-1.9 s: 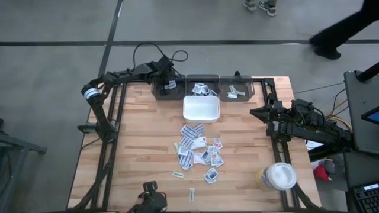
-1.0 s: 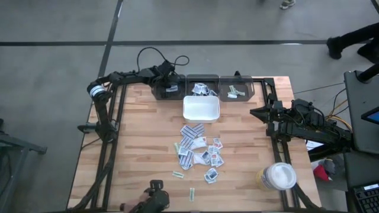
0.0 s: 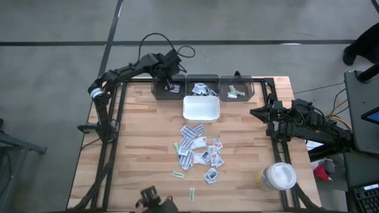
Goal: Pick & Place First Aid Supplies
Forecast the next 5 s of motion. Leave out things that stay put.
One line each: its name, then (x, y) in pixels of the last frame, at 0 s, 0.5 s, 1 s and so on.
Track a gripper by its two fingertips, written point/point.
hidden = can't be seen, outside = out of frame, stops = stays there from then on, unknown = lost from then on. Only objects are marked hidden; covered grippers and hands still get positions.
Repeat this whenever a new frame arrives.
blue striped packet: (187, 143) (187, 143) (187, 143) (187, 143) (187, 143) (185, 142) (183, 140) (188, 138) (191, 130) (190, 114) (189, 97)
robot's left gripper: (166, 74)/(167, 78) (176, 108)/(178, 112) (188, 125)/(190, 129) (183, 128)/(186, 131) (183, 124)/(186, 127) (182, 127)/(185, 130) (183, 129)/(183, 129) (186, 127)/(186, 127) (194, 137)/(194, 137) (207, 117)/(207, 117) (187, 87)/(187, 87)

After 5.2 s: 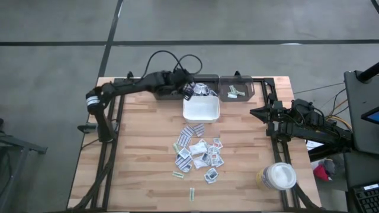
blue striped packet: (188, 91) (180, 87) (174, 85) (173, 87) (173, 89) (171, 91) (170, 92) hidden hidden (170, 92) (170, 92)
robot's left gripper: (180, 83)/(180, 83) (169, 78)/(169, 78) (166, 79)/(166, 79) (166, 84)/(166, 84) (166, 86)/(166, 86) (165, 87)/(166, 87) (168, 84)/(171, 85) (179, 93)/(182, 95) (186, 123)/(189, 125) (187, 139)/(190, 140) (187, 142)/(190, 144)

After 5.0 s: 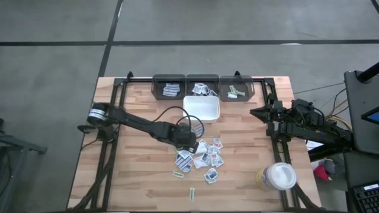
blue striped packet: hidden hidden (183, 140) (184, 141) (185, 141) (189, 141) (193, 139) (202, 135) (212, 126) (209, 112) (202, 101)
robot's left gripper: (187, 142)/(190, 144) (182, 137)/(186, 139) (181, 136)/(184, 138) (180, 137)/(183, 138) (182, 136)/(182, 136) (183, 135)/(183, 135) (187, 131)/(187, 131) (198, 127)/(198, 127) (209, 114)/(209, 114) (203, 102)/(203, 102) (193, 95)/(193, 95)

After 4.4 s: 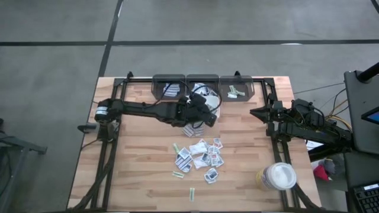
blue striped packet: (211, 114) (203, 104) (196, 93) (183, 86) (176, 86) (175, 88) stops
robot's left gripper: (205, 104)/(205, 104) (196, 96)/(196, 96) (187, 85)/(187, 85) (173, 77)/(173, 77) (169, 80)/(169, 80) (170, 81)/(170, 81) stops

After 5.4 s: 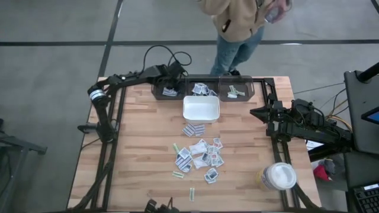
robot's left gripper: (174, 84)/(178, 85) (184, 94)/(187, 97) (190, 110)/(193, 112) (191, 119)/(194, 122) (188, 130)/(191, 133) (185, 132)/(188, 134) (187, 129)/(191, 132) stops

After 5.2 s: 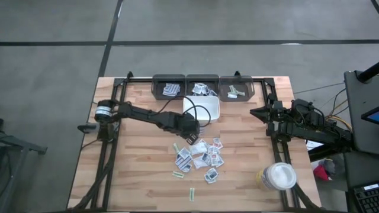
robot's left gripper: (186, 127)/(189, 130) (181, 130)/(185, 132) (181, 130)/(185, 132) (182, 131)/(186, 132) (182, 130)/(186, 132) (186, 128)/(190, 129) (184, 129)/(188, 130) (183, 130)/(187, 131) (181, 133)/(183, 134) (179, 133)/(179, 133) (185, 134)/(185, 134)

